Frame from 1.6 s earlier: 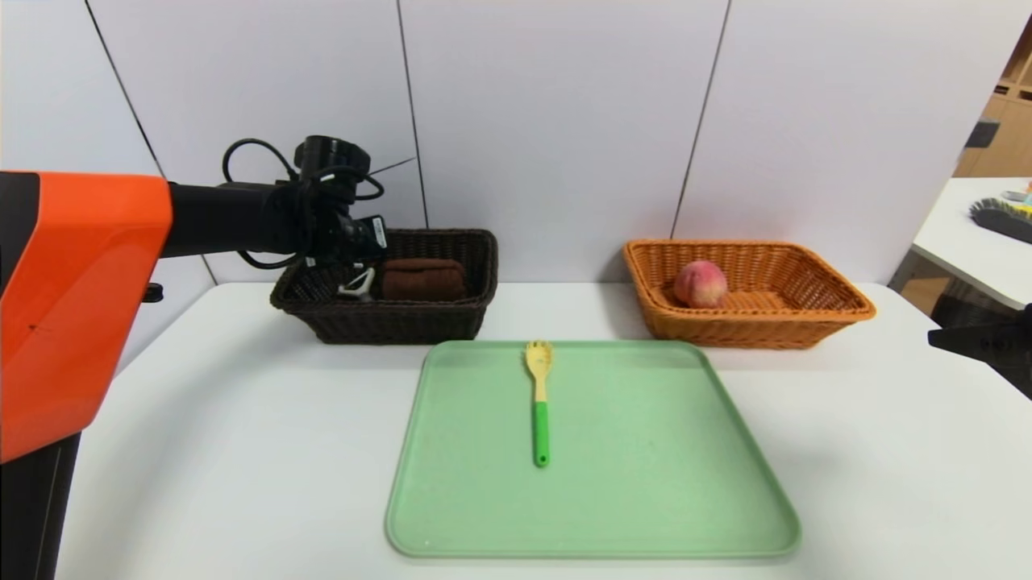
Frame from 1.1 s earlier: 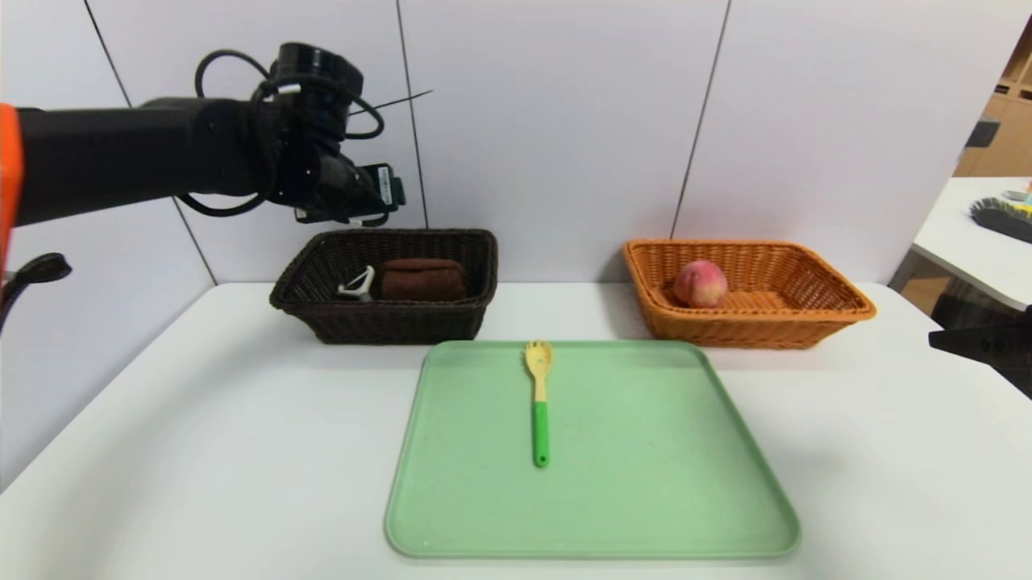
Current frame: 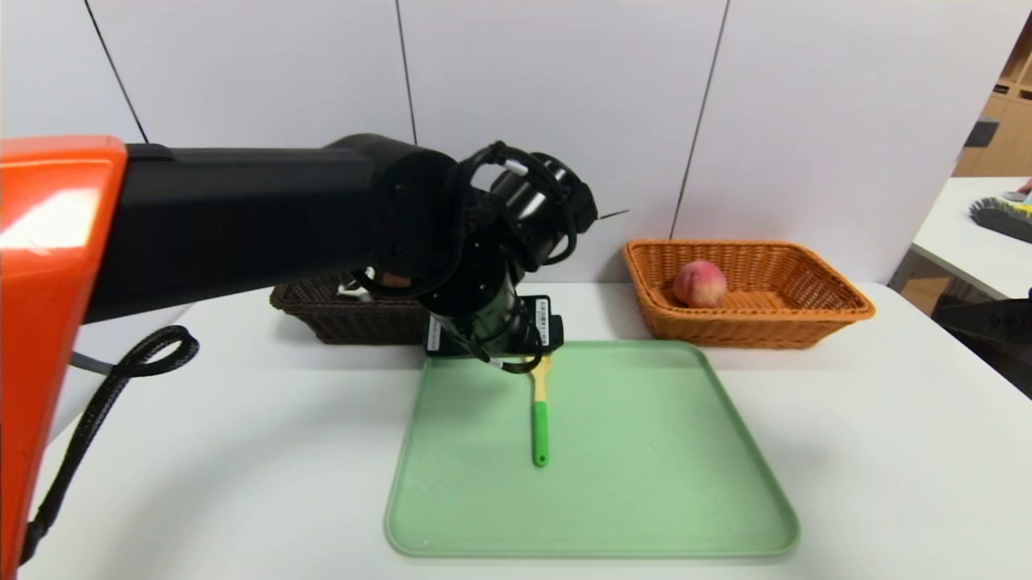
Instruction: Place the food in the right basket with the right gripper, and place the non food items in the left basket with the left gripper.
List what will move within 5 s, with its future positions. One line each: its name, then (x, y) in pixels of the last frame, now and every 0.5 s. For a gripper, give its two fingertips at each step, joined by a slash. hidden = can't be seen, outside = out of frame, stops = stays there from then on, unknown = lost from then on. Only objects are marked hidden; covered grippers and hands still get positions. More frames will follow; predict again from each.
robot's left gripper: (460, 349)/(545, 347) (475, 381)/(555, 382) (485, 395)/(562, 398) (487, 398)/(563, 402) (492, 396)/(567, 398) (492, 396)/(568, 396) (494, 394)/(569, 393) (494, 396)/(569, 395) (495, 397)/(570, 396) (516, 398)/(549, 397) (530, 397)/(534, 397)
robot's right gripper: (942, 319)/outside (948, 326)/outside (950, 339)/outside stops

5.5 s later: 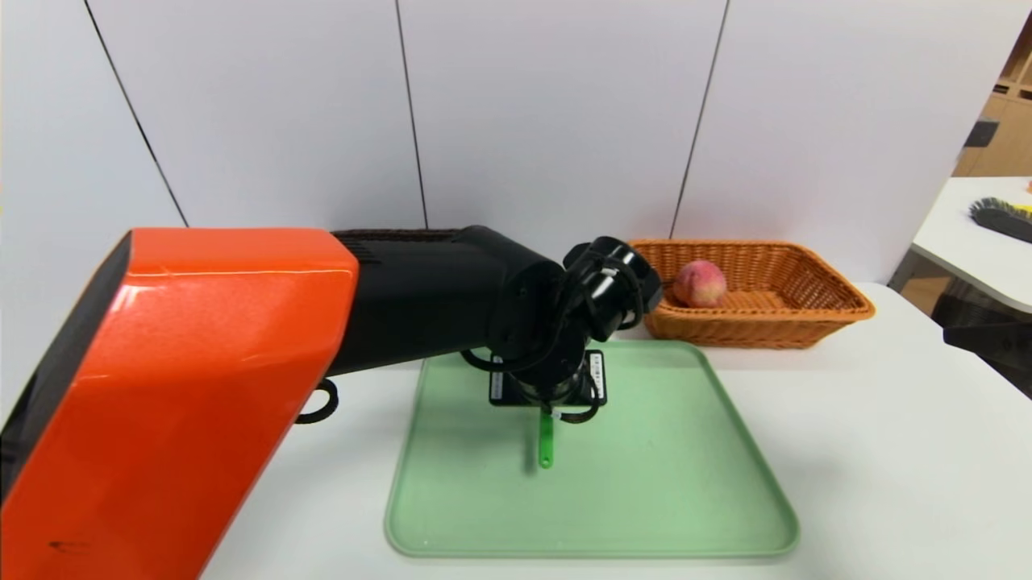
wooden pasta spoon with green handle: (547, 398) (571, 303) (482, 193) (391, 208) (357, 216) (355, 235) (356, 251) (359, 267) (361, 289) stops
robot's left gripper: (552, 388)/(557, 388) (578, 271)/(584, 271) (467, 170)/(471, 169) (383, 204)/(387, 202) (355, 210)/(359, 208) (361, 223)/(365, 221) (365, 231)/(368, 229) (365, 242)/(370, 239) (349, 252)/(386, 233) (298, 184)/(368, 179) (121, 236)/(233, 228)
robot's right gripper: (950, 339)/outside (952, 350)/outside (955, 342)/outside (953, 325)/outside (950, 320)/outside (950, 319)/outside (949, 312)/outside (943, 307)/outside (943, 309)/outside (983, 316)/outside outside

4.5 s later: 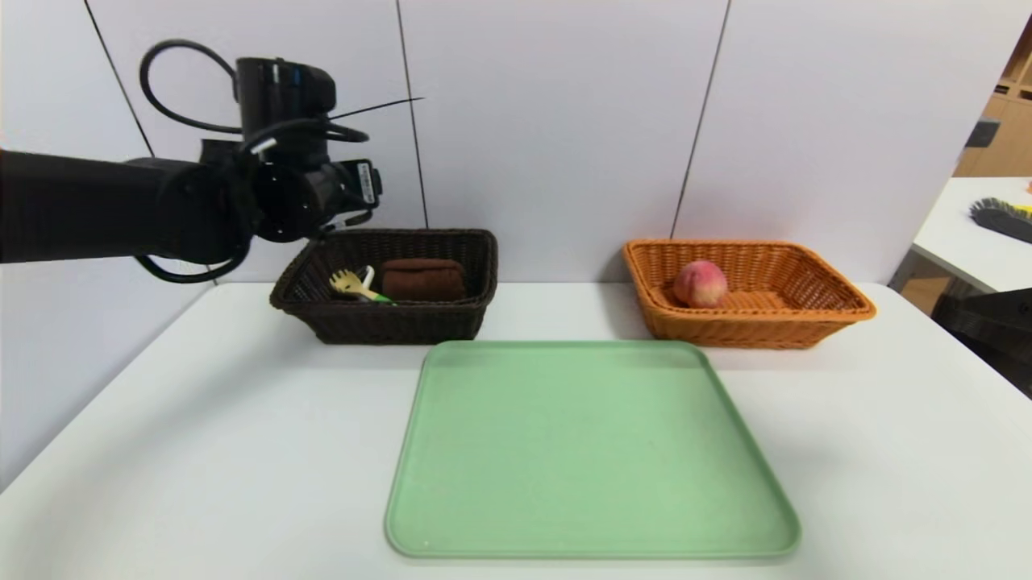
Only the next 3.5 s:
robot's left gripper: (302, 186)/(370, 180) (142, 231)/(250, 226) outside outside outside outside outside outside
robot's right gripper: (976, 312)/outside outside outside outside outside outside outside outside

